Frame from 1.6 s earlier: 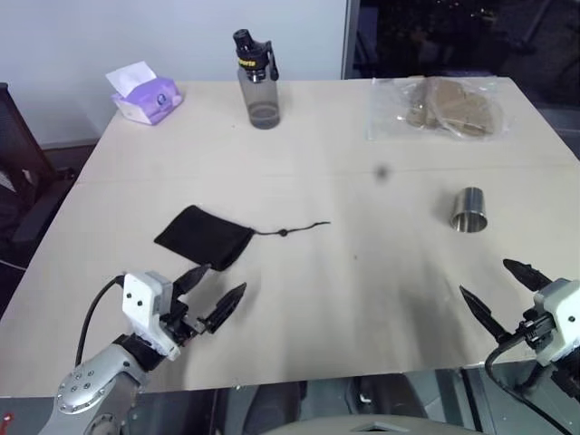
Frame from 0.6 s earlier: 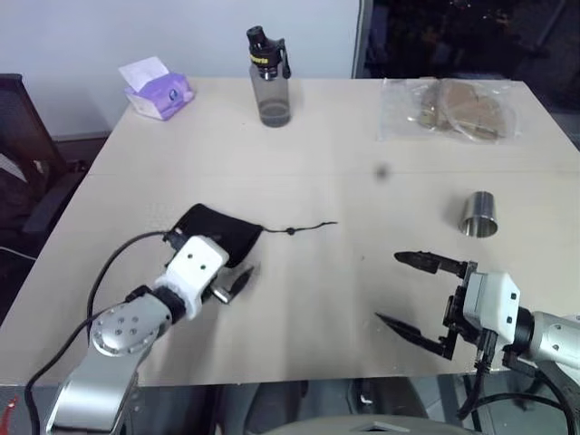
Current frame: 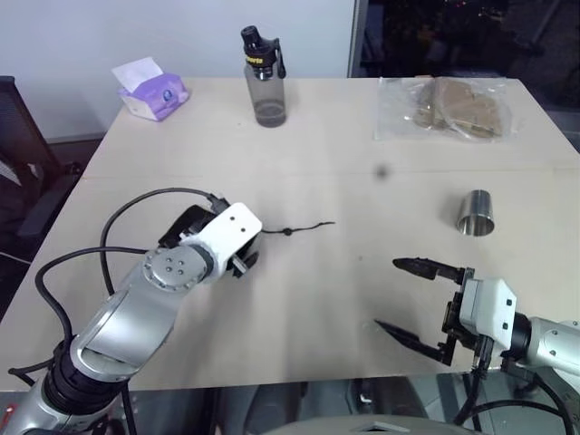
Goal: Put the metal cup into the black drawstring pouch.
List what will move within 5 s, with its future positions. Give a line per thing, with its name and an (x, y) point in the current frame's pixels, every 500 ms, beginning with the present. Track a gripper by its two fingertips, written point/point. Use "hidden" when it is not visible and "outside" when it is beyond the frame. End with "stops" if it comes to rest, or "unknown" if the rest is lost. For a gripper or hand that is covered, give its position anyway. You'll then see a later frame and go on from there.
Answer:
black drawstring pouch: (209, 237) (207, 229) (220, 216) (283, 185) (310, 185) (323, 189) (322, 193) (322, 197) (322, 199) (320, 196) (315, 190)
metal cup: (477, 213) (477, 213) (477, 213) (477, 213) (463, 213) (408, 217) (401, 229) (394, 240) (378, 239) (356, 222) (342, 220)
left gripper: (226, 238)/(258, 253) (226, 237)/(244, 245) (239, 227)/(244, 231) (293, 191)/(296, 196) (318, 191)/(320, 196) (332, 195)/(333, 200) (332, 201)/(333, 205) (332, 206)/(333, 211) (333, 210)/(335, 215) (332, 206)/(334, 211) (329, 199)/(330, 204)
right gripper: (373, 319)/(392, 261) (377, 299)/(401, 248) (396, 274)/(426, 233) (459, 236)/(493, 217) (459, 227)/(470, 221) (416, 229)/(424, 223) (410, 238)/(418, 232) (405, 247)/(411, 241) (390, 245)/(396, 239) (366, 228)/(372, 222) (349, 222)/(355, 215)

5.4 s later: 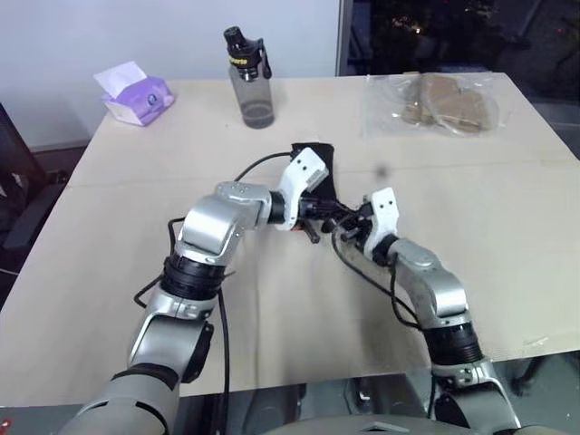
black drawstring pouch: (316, 179) (318, 169) (312, 167) (304, 181) (314, 168) (291, 155) (310, 171) (313, 182) (310, 181) (327, 190) (343, 202)
metal cup: (333, 213) (328, 202) (322, 195) (315, 206) (320, 196) hidden hidden hidden hidden hidden hidden
left gripper: (340, 205)/(340, 210) (345, 193)/(345, 198) (343, 185)/(343, 190) (343, 183)/(343, 188) (344, 191)/(344, 197) (327, 181)/(329, 187) (336, 187)/(338, 193) (316, 171)/(317, 176) (309, 164)/(312, 171) (329, 162)/(339, 178) (370, 158)/(385, 181)
right gripper: (337, 218)/(343, 211) (330, 206)/(335, 199) (328, 195)/(333, 188) (322, 198)/(329, 191) (341, 203)/(346, 195) (316, 178)/(324, 169) (333, 186)/(344, 173) (326, 223)/(347, 199) (336, 211)/(353, 198) (372, 188)/(382, 179) (401, 167)/(405, 162)

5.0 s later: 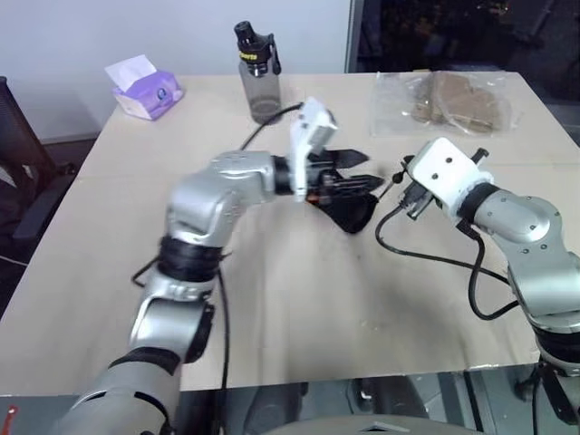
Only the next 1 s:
left gripper: (370, 158)/(385, 181) (411, 172)/(411, 180) (372, 211)/(374, 217)
right gripper: (401, 167)/(405, 162) (406, 169)/(410, 163) (463, 195)/(467, 190)

